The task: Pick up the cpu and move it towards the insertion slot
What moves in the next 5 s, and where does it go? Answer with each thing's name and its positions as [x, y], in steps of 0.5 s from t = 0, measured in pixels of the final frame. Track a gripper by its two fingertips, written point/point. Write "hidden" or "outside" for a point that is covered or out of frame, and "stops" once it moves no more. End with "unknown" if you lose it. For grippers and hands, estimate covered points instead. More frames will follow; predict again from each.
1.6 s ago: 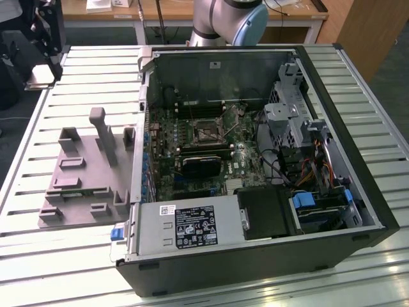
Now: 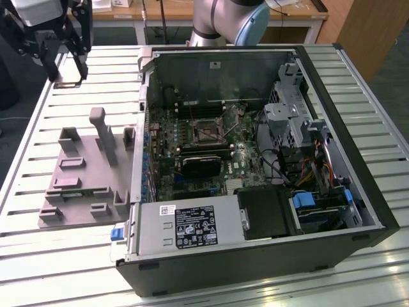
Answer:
silver square CPU: [68, 74] [77, 74] [86, 74] [94, 74] [103, 74] [113, 73] [121, 73] [129, 73] [135, 73] [142, 73] [154, 72]
black two-finger gripper: [53, 79]/[84, 77] [62, 79]/[93, 77] [72, 79]/[101, 77] [80, 79]/[109, 77] [89, 79]/[118, 76] [99, 79]/[127, 76] [107, 78]/[135, 76] [115, 78]/[143, 75] [121, 78]/[150, 75] [128, 78]/[157, 75] [140, 78]/[168, 75]

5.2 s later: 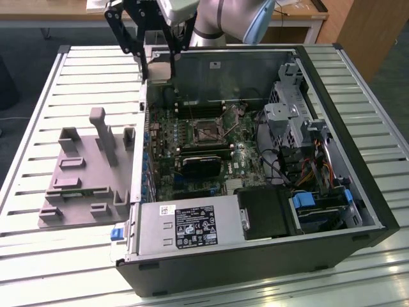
silver square CPU: [159, 72] [168, 72] [175, 72] [180, 71] [184, 71] [187, 70] [189, 69] [191, 69] [193, 68] [195, 67] [198, 67]
black two-finger gripper: [145, 77]/[173, 75] [154, 77]/[182, 75] [161, 77]/[189, 75] [167, 76]/[194, 74] [172, 76]/[199, 73] [174, 75]/[201, 73] [176, 74]/[203, 72] [179, 74]/[205, 71] [181, 73]/[207, 70] [183, 72]/[209, 70] [186, 71]/[211, 69]

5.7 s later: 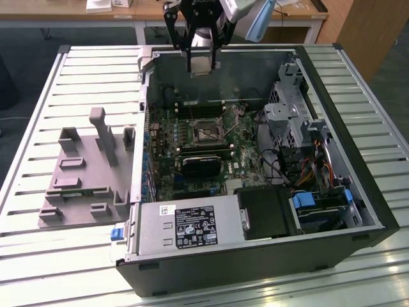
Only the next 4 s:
silver square CPU: [201, 66] [204, 65] [208, 65] [210, 65] stops
black two-finger gripper: [189, 70]/[213, 68] [192, 70]/[217, 68] [196, 70]/[220, 67] [199, 69]/[223, 67] [202, 69]/[225, 67] stops

